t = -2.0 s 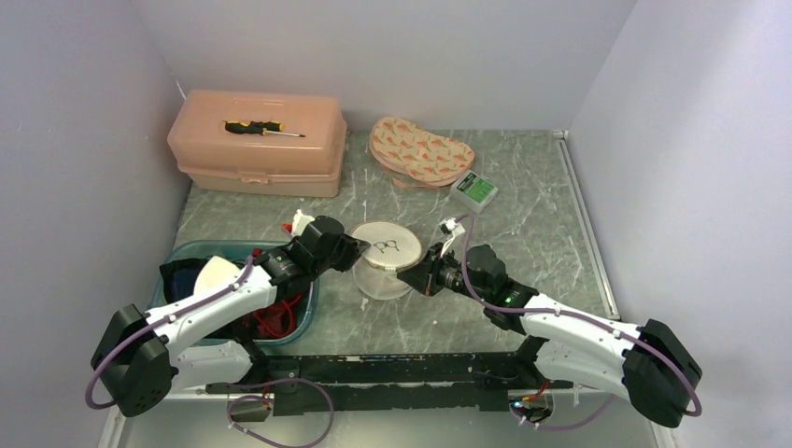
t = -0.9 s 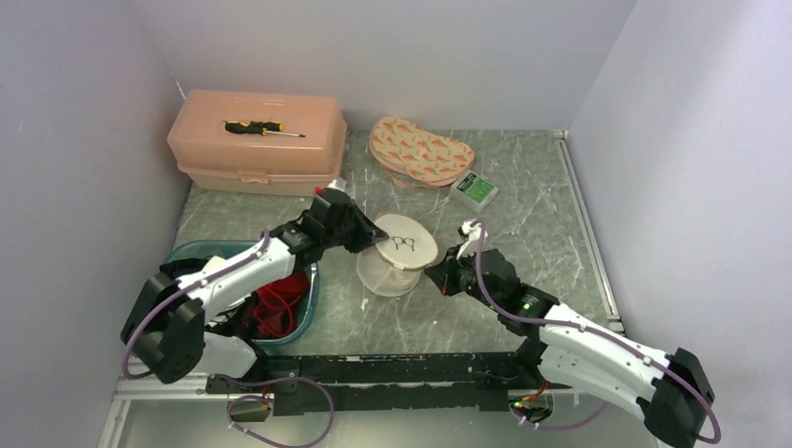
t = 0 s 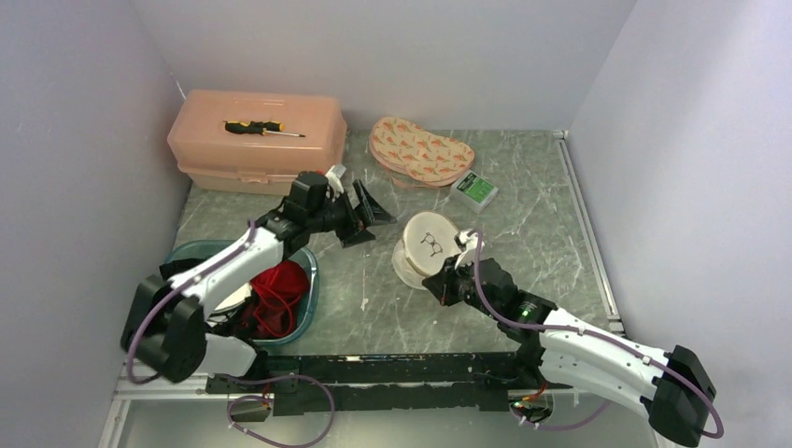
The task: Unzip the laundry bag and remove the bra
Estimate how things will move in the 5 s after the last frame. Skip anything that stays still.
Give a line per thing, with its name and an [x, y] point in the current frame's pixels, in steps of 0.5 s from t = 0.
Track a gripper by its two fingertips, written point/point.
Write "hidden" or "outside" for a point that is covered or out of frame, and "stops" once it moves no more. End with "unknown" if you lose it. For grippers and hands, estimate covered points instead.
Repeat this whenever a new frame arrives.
round white mesh laundry bag: [426, 250] [426, 249] [428, 250] [427, 250] [424, 250] [415, 254] [406, 257] stops
robot's left gripper: [376, 237]/[396, 221] [393, 273]/[411, 260] [397, 263]/[416, 249] [409, 259]/[412, 257] [407, 253]/[408, 253] [411, 233]/[411, 233] [404, 244]/[415, 242] [357, 244]/[383, 234] [381, 287]/[404, 269] [393, 273]/[397, 269] [395, 267]/[395, 267]
robot's right gripper: [425, 281]/[425, 280] [424, 277]/[424, 277] [422, 279]/[422, 279] [422, 279]/[422, 279] [435, 277]/[435, 277] [436, 273]/[437, 273] [419, 285]/[419, 285] [418, 284]/[418, 283] [403, 285]/[404, 284] [402, 287]/[402, 286] [418, 279]/[419, 279]

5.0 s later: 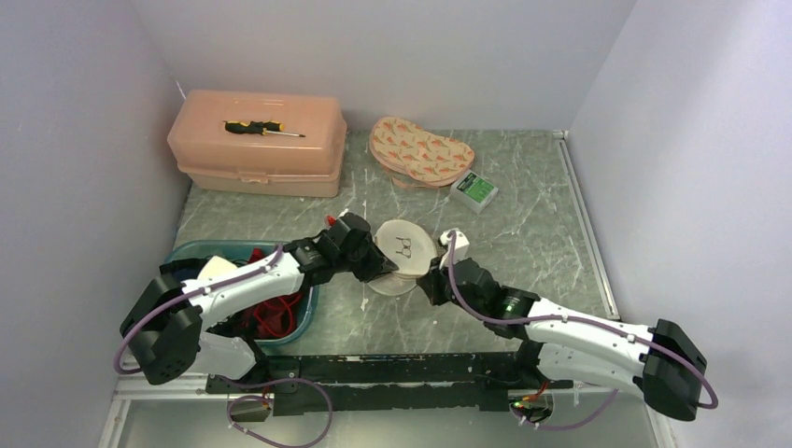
round white mesh laundry bag: [401, 257] [420, 244] [420, 252] [420, 253] [421, 252] [420, 254] [417, 252] [418, 253] [412, 257] stops
robot's left gripper: [395, 267]/[395, 267] [412, 243]/[412, 243] [406, 250]/[413, 248] [377, 259]/[398, 247] [399, 274]/[416, 262] [411, 265]/[411, 265] [401, 255]/[401, 255] [411, 233]/[412, 233] [391, 263]/[409, 254] [373, 267]/[395, 250] [392, 278]/[409, 262]
robot's right gripper: [419, 279]/[419, 279] [437, 270]/[437, 270] [421, 286]/[421, 285] [421, 284]/[422, 284] [419, 283]/[419, 283] [419, 283]/[419, 283] [437, 279]/[438, 278] [432, 272]/[432, 272] [416, 290]/[416, 290] [413, 285]/[414, 285] [409, 284]/[410, 284]

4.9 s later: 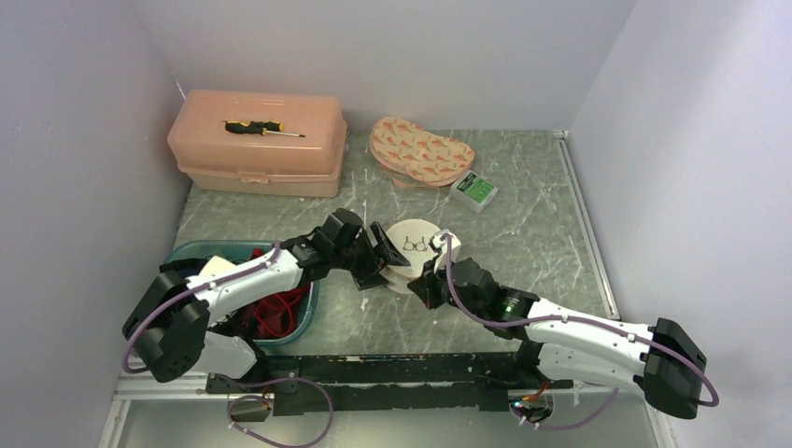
round white mesh laundry bag: [410, 256] [410, 256] [411, 254] [420, 247] [415, 256] [411, 260] [411, 260] [413, 260] [416, 260] [429, 254] [429, 264]
robot's left gripper: [388, 281]/[408, 264] [403, 266]/[403, 266] [398, 259]/[398, 259] [418, 233]/[419, 232] [390, 261]/[409, 252] [379, 278]/[401, 264] [391, 279]/[406, 267] [403, 270]/[403, 270] [401, 265]/[401, 265] [421, 241]/[421, 241] [388, 260]/[405, 253]
robot's right gripper: [409, 284]/[410, 283] [411, 282]/[412, 282] [434, 277]/[434, 277] [423, 276]/[424, 276] [419, 289]/[420, 289] [414, 286]/[414, 286] [408, 286]/[408, 286] [411, 286]/[411, 285] [433, 280]/[433, 280] [430, 276]/[430, 276] [423, 284]/[423, 284]

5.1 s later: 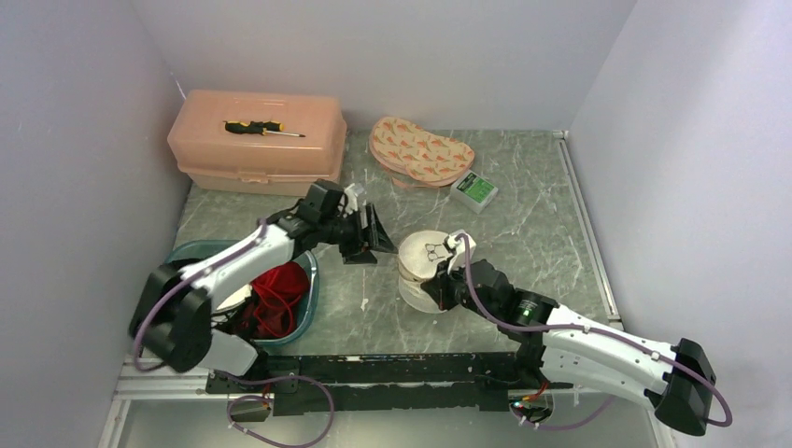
robot's left gripper: [377, 260]/[397, 251] [389, 276]/[407, 259] [407, 275]/[422, 258] [418, 264]/[418, 264] [411, 259]/[411, 259] [409, 239]/[417, 234] [373, 258]/[393, 246] [393, 258]/[417, 242] [407, 255]/[413, 251] [408, 255]/[408, 255] [402, 255]/[416, 246]
robot's right gripper: [423, 284]/[423, 284] [417, 283]/[418, 283] [415, 282]/[415, 282] [428, 279]/[428, 279] [446, 279]/[446, 279] [437, 279]/[438, 279] [430, 280]/[430, 280] [429, 282]/[429, 282] [429, 283]/[429, 282] [437, 282]/[437, 282] [420, 283]/[447, 271]

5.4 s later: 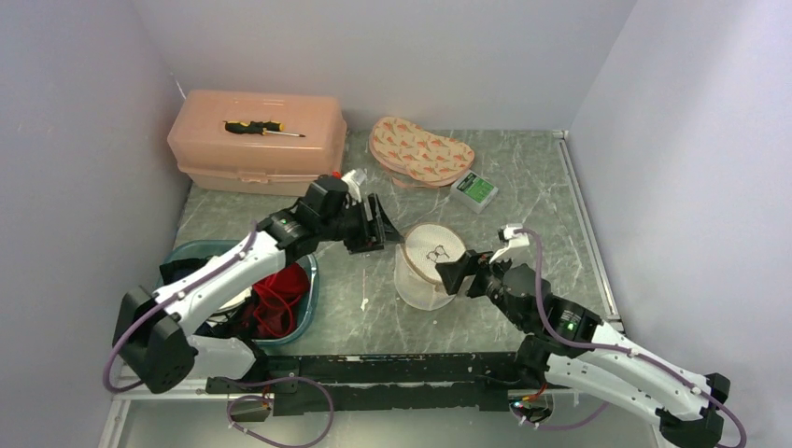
robot's left gripper: [383, 246]/[402, 239] [385, 214]/[403, 212] [394, 221]/[408, 220] [408, 245]/[409, 245] [385, 252]/[385, 252] [373, 238]/[387, 232] [376, 256]/[388, 252] [372, 212]/[394, 208] [382, 236]/[400, 232] [390, 247]/[394, 246] [389, 251]/[389, 251]
robot's right gripper: [438, 264]/[466, 260] [438, 272]/[465, 272] [437, 274]/[463, 272] [440, 268]/[466, 266] [446, 267]/[475, 273] [453, 273]/[476, 288] [445, 264]/[465, 276] [437, 254]/[456, 257] [443, 262]/[461, 263] [446, 271]/[462, 272] [448, 254]/[472, 256]

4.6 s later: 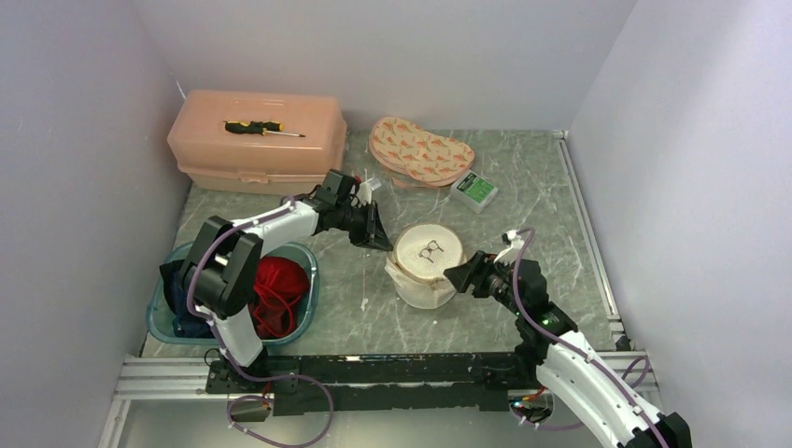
round white mesh laundry bag: [424, 265] [423, 261] [406, 254] [392, 256] [386, 259] [382, 271] [382, 273] [389, 276] [396, 280] [399, 280] [402, 281]
beige bra: hidden hidden [405, 253] [391, 255] [384, 258] [386, 268] [387, 271] [390, 275] [393, 279] stops
robot's left gripper: [392, 249]/[392, 249] [391, 243]/[391, 243] [398, 217]/[398, 217] [387, 245]/[387, 245] [379, 267]/[379, 267] [398, 285]/[398, 285] [395, 285]/[395, 285] [392, 292]/[394, 292] [347, 279]/[376, 279] [343, 273]/[373, 271] [366, 268]/[379, 264]
robot's right gripper: [446, 270]/[463, 272] [451, 244]/[474, 246] [454, 234]/[479, 238] [444, 241]/[469, 251] [426, 241]/[448, 251] [406, 278]/[423, 284] [405, 294]/[417, 298] [419, 286]/[420, 286] [429, 277]/[443, 277] [419, 262]/[439, 260] [411, 263]/[430, 260]

